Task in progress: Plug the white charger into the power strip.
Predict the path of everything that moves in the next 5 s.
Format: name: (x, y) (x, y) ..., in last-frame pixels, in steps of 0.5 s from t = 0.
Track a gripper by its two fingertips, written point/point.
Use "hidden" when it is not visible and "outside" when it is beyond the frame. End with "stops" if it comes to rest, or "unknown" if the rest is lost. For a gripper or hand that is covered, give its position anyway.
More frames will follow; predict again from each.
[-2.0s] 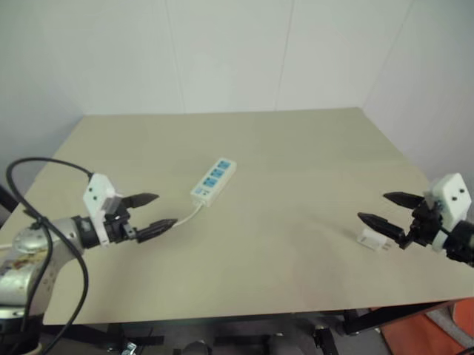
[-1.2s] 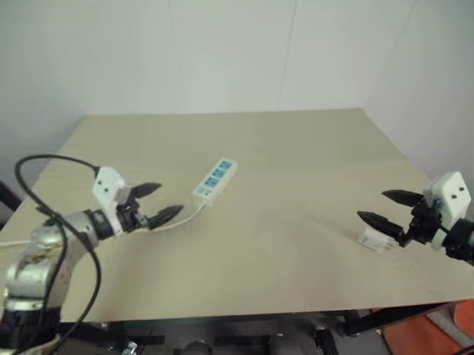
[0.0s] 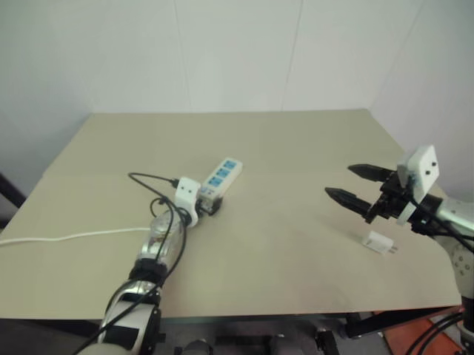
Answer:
white power strip with blue sockets: (220, 181) (232, 190) (244, 198) (266, 236) (276, 244) (280, 242) (280, 243) (279, 243) (277, 243) (273, 243) (270, 243)
white charger: (379, 243) (381, 243) (382, 244) (382, 244) (382, 244) (382, 244) (382, 244) (380, 242) (378, 241) (344, 230) (293, 228)
left gripper: (201, 192)/(222, 197) (210, 195)/(229, 205) (218, 198)/(236, 213) (237, 222)/(243, 247) (247, 228)/(252, 256) (250, 228)/(256, 255) (250, 228)/(256, 255) (249, 228)/(255, 256) (247, 229)/(253, 256) (243, 228)/(249, 256) (241, 228)/(247, 255)
right gripper: (347, 167)/(324, 189) (346, 166)/(323, 188) (345, 165)/(322, 187) (350, 164)/(327, 186) (361, 163)/(337, 184) (378, 172)/(355, 190) (378, 217)/(368, 239) (374, 221)/(365, 241) (370, 226)/(362, 243) (337, 217)/(327, 232) (288, 217)/(280, 230)

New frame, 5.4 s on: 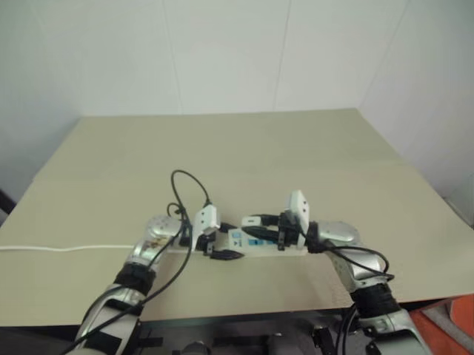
white power strip with blue sockets: (268, 243) (264, 243) (264, 244) (264, 244) (264, 244) (263, 245) (263, 246) (265, 247) (264, 248) (256, 248) (257, 251)
white charger: (251, 226) (242, 220) (241, 221) (243, 221) (244, 221) (244, 224) (245, 227) (249, 230) (252, 232) (244, 234) (245, 237)
left gripper: (238, 228)/(244, 255) (234, 229)/(240, 256) (234, 230)/(240, 257) (234, 230)/(240, 257) (234, 230)/(240, 257) (233, 231)/(239, 258) (233, 231)/(238, 259) (235, 233)/(240, 261) (234, 233)/(239, 261) (227, 234)/(232, 263) (227, 236)/(233, 264)
right gripper: (248, 217)/(241, 229) (239, 211)/(232, 222) (238, 212)/(231, 223) (240, 212)/(233, 223) (241, 212)/(234, 223) (241, 215)/(234, 226) (242, 217)/(235, 229) (246, 220)/(239, 233) (249, 223)/(242, 235) (240, 223)/(233, 237) (241, 226)/(236, 241)

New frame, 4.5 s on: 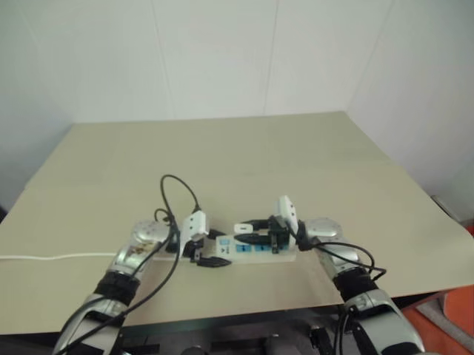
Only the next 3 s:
left gripper: (227, 234)/(232, 263) (227, 236)/(233, 264) (227, 236)/(233, 265) (227, 236)/(233, 264) (213, 228)/(219, 256) (189, 215)/(197, 242) (155, 203)/(167, 229)
right gripper: (240, 223)/(233, 237) (241, 226)/(236, 241) (241, 226)/(235, 241) (242, 226)/(237, 249) (263, 221)/(258, 249) (301, 215)/(293, 241) (347, 210)/(335, 234)

